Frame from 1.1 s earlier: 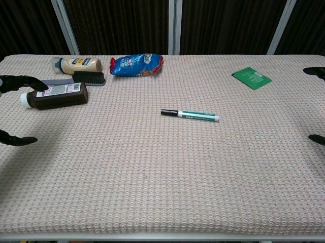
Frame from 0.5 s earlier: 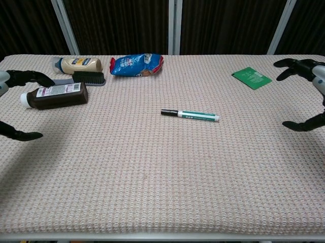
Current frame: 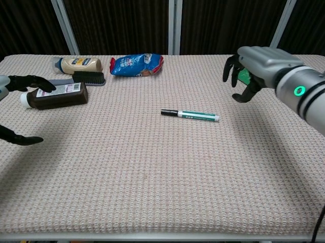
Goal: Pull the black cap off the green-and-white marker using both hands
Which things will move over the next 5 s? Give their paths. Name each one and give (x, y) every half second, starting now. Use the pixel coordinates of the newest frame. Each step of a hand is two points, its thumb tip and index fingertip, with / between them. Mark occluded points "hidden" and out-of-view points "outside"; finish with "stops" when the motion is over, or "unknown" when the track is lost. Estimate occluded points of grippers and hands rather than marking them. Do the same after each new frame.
green-and-white marker: (197, 115) (197, 115) (197, 115) (197, 115) (197, 116) (199, 113) (203, 99) (198, 79) (189, 68) (181, 69) (177, 72)
black marker cap: (170, 113) (170, 113) (170, 113) (170, 113) (170, 114) (172, 115) (174, 99) (165, 79) (155, 67) (147, 68) (143, 71)
left robot hand: (43, 140)/(55, 90) (42, 142)/(55, 92) (42, 144)/(55, 94) (41, 146)/(54, 96) (40, 148)/(53, 98) (42, 148)/(55, 99) (63, 136)/(76, 94) (108, 92)/(115, 66) (129, 79)/(132, 60) (137, 77)/(139, 60) (140, 77)/(141, 62)
right robot hand: (233, 96)/(224, 81) (209, 108)/(203, 96) (209, 123)/(199, 108) (207, 124)/(198, 111) (205, 125)/(198, 113) (207, 120)/(200, 110) (211, 104)/(204, 96) (205, 85)/(198, 76) (196, 74)/(190, 64) (187, 75)/(182, 65) (184, 78)/(178, 68)

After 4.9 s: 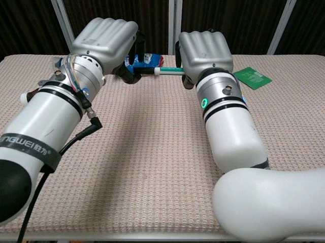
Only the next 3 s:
green-and-white marker: (177, 71) (176, 72) (176, 73) (185, 77) (208, 85) (220, 104) (223, 115)
black marker cap: (144, 70) (142, 72) (143, 73) (136, 78) (121, 91) (112, 111) (111, 120)
left robot hand: (140, 76)/(141, 61) (140, 80)/(140, 66) (139, 79)/(138, 70) (133, 84)/(131, 79) (118, 97)/(115, 92) (110, 118)/(111, 99) (97, 120)/(100, 85)
right robot hand: (184, 77)/(179, 67) (182, 78)/(177, 68) (183, 80)/(177, 70) (193, 84)/(188, 74) (218, 91)/(212, 81) (231, 106)/(226, 93) (250, 107)/(245, 79)

